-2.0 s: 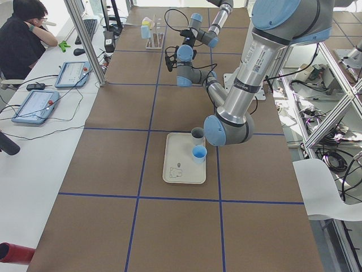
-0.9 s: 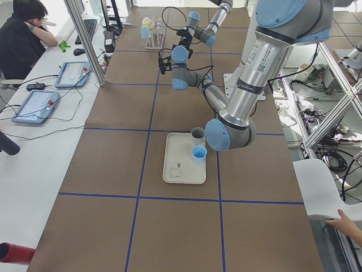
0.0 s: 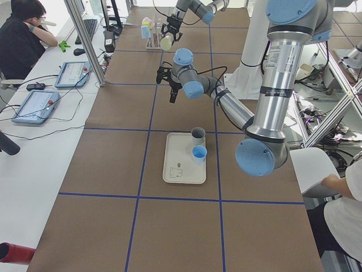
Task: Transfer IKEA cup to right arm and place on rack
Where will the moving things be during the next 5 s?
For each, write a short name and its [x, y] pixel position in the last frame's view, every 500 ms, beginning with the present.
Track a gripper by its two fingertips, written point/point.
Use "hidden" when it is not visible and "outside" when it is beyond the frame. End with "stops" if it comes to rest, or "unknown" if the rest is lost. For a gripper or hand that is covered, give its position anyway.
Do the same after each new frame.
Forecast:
cream cup: [166, 42] [165, 27] hidden hidden hidden [157, 14] [156, 16] [158, 17] [158, 18] stops
robot's left gripper: [171, 103]/[175, 89] [165, 116]/[171, 102] [165, 118]/[170, 105] stops
robot's right gripper: [172, 45]/[164, 41] [169, 24]/[160, 20] [167, 3]/[160, 4] [167, 1]/[160, 2] [163, 4]/[157, 6] [161, 9]/[154, 10] [160, 9]/[153, 10] [161, 9]/[155, 10] [162, 11]/[156, 11] [162, 12]/[156, 13] [162, 14]/[156, 14]

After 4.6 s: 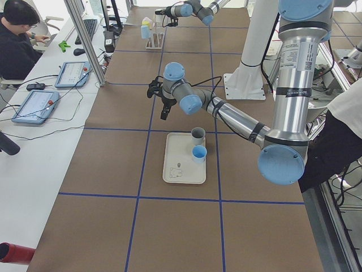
cream cup: [159, 19] [159, 21] [158, 22] [158, 23] [158, 24] [159, 25] stops
robot's left gripper: [164, 119]/[170, 105] [164, 119]/[170, 106] [164, 119]/[170, 106] [164, 119]/[170, 106] [164, 119]/[170, 106] [164, 119]/[170, 105] [164, 119]/[170, 106] [164, 119]/[170, 106] [164, 126]/[170, 113] [167, 143]/[174, 130] [176, 153]/[182, 140]
robot's right gripper: [162, 12]/[156, 13] [162, 14]/[156, 15] [161, 15]/[155, 16] [162, 15]/[156, 17] [161, 16]/[155, 18] [161, 17]/[155, 19] [162, 18]/[155, 19] [160, 18]/[152, 19] [162, 30]/[153, 24] [167, 43]/[159, 34] [172, 50]/[165, 42]

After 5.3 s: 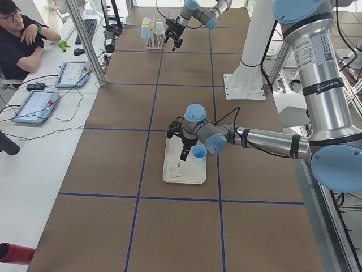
blue cup: [199, 154] [199, 154] [199, 154] [199, 154] [198, 154] [194, 151] [191, 149] hidden hidden hidden hidden
robot's left gripper: [184, 159]/[189, 145] [190, 163]/[196, 149] [196, 162]/[199, 153] [197, 160]/[198, 157] [197, 161]/[197, 158] [196, 158]/[196, 157] [190, 154]/[190, 154] [171, 132]/[171, 132] [165, 97]/[165, 97] [175, 72]/[175, 71] [178, 62]/[178, 62]
robot's right gripper: [173, 51]/[166, 44] [174, 52]/[167, 45] [175, 53]/[167, 46] [175, 53]/[168, 46] [175, 54]/[168, 46] [176, 54]/[168, 47] [175, 59]/[167, 52] [175, 64]/[166, 59] [179, 65]/[169, 61] [185, 67]/[174, 64] [189, 70]/[177, 66]

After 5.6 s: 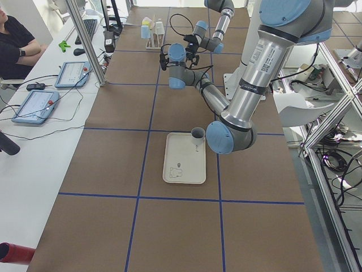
blue cup: hidden [186, 61] [187, 61] [187, 61] [187, 61] [184, 61] [174, 57] [166, 46] [163, 35] [160, 25] [158, 16]
robot's left gripper: [182, 66]/[182, 65] [185, 68]/[185, 67] [185, 69]/[185, 68] [186, 69]/[185, 69] [185, 71]/[184, 65] [180, 78]/[179, 63] [171, 96]/[172, 82] [161, 121]/[166, 106] [158, 135]/[165, 121] stops
robot's right gripper: [190, 70]/[178, 66] [190, 69]/[178, 65] [190, 69]/[178, 66] [190, 71]/[181, 68] [190, 71]/[182, 68] [187, 71]/[179, 68] [175, 67]/[168, 63] [169, 49]/[162, 44] [161, 26]/[154, 24] [157, 10]/[151, 11] [158, 8]/[152, 10]

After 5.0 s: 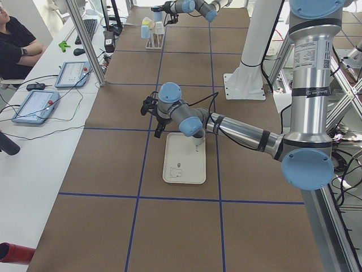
blue cup: [158, 15] [160, 20] [160, 22] [158, 23] [158, 24] [158, 26] [158, 28] [159, 32] stops
robot's left gripper: [159, 135]/[166, 121] [159, 135]/[166, 120] [159, 135]/[166, 121] [159, 135]/[165, 120] [158, 135]/[165, 120] [158, 135]/[165, 120] [158, 134]/[165, 120] [158, 135]/[165, 120] [158, 134]/[165, 120] [158, 133]/[164, 118] [165, 127]/[170, 113]
robot's right gripper: [158, 8]/[152, 10] [161, 12]/[155, 14] [160, 16]/[154, 17] [158, 16]/[153, 18] [158, 16]/[152, 18] [157, 19]/[152, 21] [157, 21]/[152, 23] [158, 21]/[152, 24] [157, 21]/[150, 23] [157, 29]/[148, 25] [163, 41]/[154, 32]

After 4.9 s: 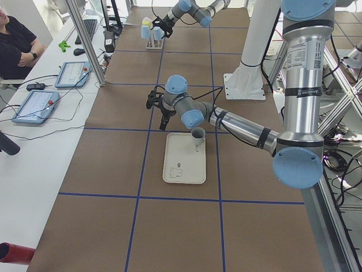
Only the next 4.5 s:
grey cup: [198, 136] [198, 136] [198, 136] [198, 136] [198, 136] [196, 131] [191, 119] [186, 107] hidden hidden
robot's left gripper: [162, 128]/[167, 114] [174, 131]/[179, 117] [186, 140]/[191, 127] [193, 143]/[198, 131] [196, 141]/[198, 136] [196, 138]/[196, 138] [192, 136]/[192, 135] [185, 115]/[185, 115] [178, 86]/[178, 86] [185, 72]/[185, 72]
robot's right gripper: [162, 38]/[152, 30] [167, 45]/[159, 37] [172, 50]/[165, 43] [173, 50]/[166, 44] [173, 51]/[166, 44] [174, 51]/[166, 45] [175, 53]/[168, 47] [179, 57]/[170, 52] [185, 61]/[174, 58] [190, 60]/[178, 58]

